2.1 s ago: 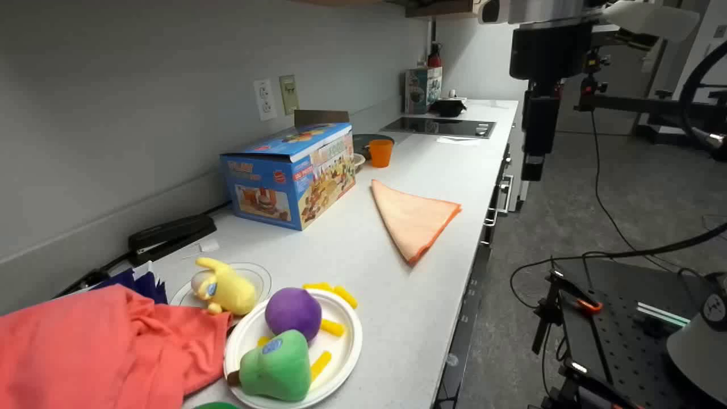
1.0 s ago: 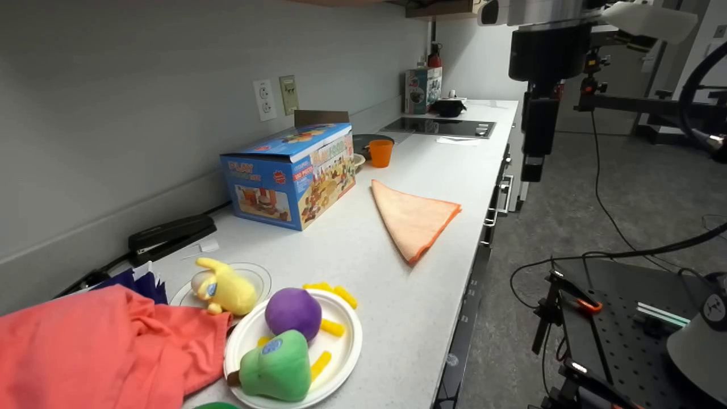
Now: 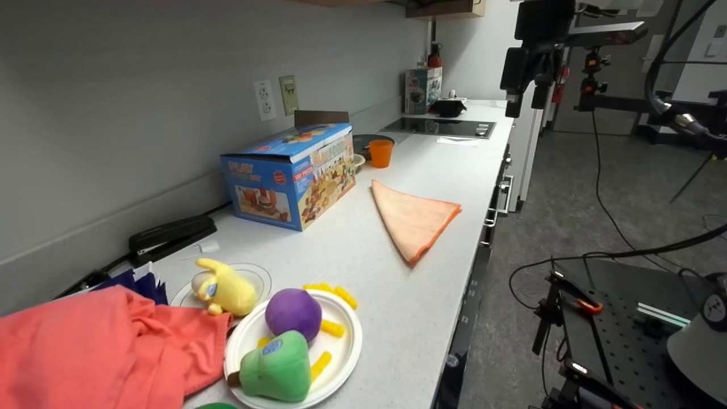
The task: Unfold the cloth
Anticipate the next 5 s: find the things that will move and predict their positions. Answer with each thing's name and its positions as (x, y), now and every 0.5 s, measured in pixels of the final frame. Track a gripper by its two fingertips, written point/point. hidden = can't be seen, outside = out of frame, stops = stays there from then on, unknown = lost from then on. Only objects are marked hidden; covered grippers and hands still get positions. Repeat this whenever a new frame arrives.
gripper: (536, 108)/(513, 117) (536, 107)/(513, 117) (536, 108)/(513, 117) (513, 123)/(485, 132) (475, 154)/(446, 166) (459, 156)/(429, 168) (459, 155)/(429, 168) (459, 155)/(429, 168) (459, 155)/(430, 168) (471, 175)/(442, 189) (471, 193)/(441, 205)

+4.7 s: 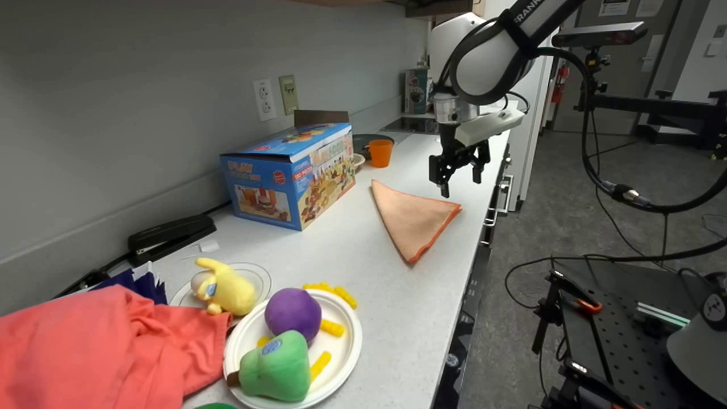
orange cloth: (415, 218) (415, 218) (417, 217) (420, 217) (419, 218) (417, 219) (416, 219) (420, 216) (425, 212) (429, 210) (431, 210)
gripper: (475, 181)/(446, 195) (468, 199)/(439, 210) (460, 207)/(438, 216) (449, 210)/(444, 212) (455, 204)/(440, 214) (460, 193)/(436, 211) (460, 194)/(436, 212) (461, 198)/(435, 212) (455, 202)/(444, 207) (454, 200)/(453, 201) (458, 195)/(452, 200)

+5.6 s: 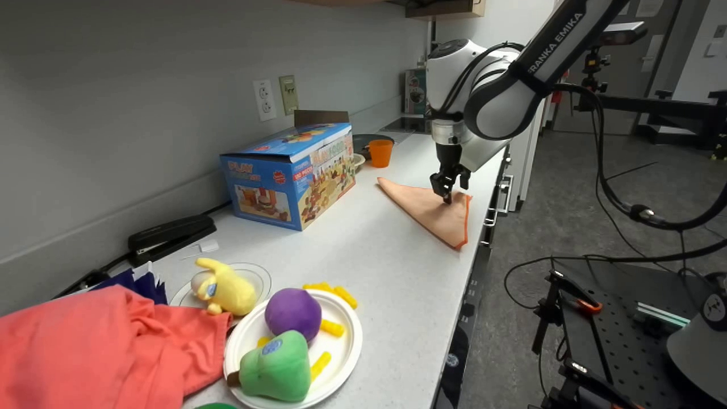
orange cloth: (434, 210) (434, 210) (434, 210) (436, 210) (436, 210) (436, 208) (427, 206) (404, 207) (392, 222) (380, 236) (379, 237)
gripper: (462, 187)/(447, 201) (465, 188)/(450, 201) (473, 185)/(453, 200) (468, 194)/(462, 199) (464, 194)/(464, 194) (457, 181)/(456, 181) (416, 171)/(416, 171) (363, 161)/(363, 161) (349, 184)/(336, 191) (366, 172)/(338, 186) (385, 183)/(356, 196)

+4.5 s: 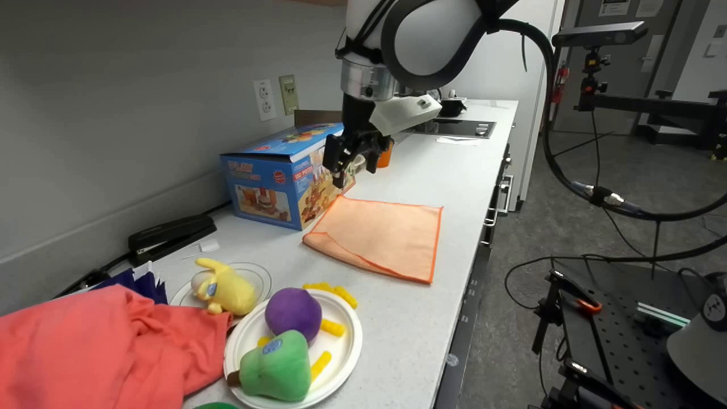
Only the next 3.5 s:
gripper: (368, 171)/(338, 185) (385, 183)/(356, 196) (384, 182)/(354, 195) (374, 180)/(343, 191) (333, 200)/(299, 208) (331, 219)/(302, 231) (323, 231)/(312, 237) (315, 232)/(315, 232)

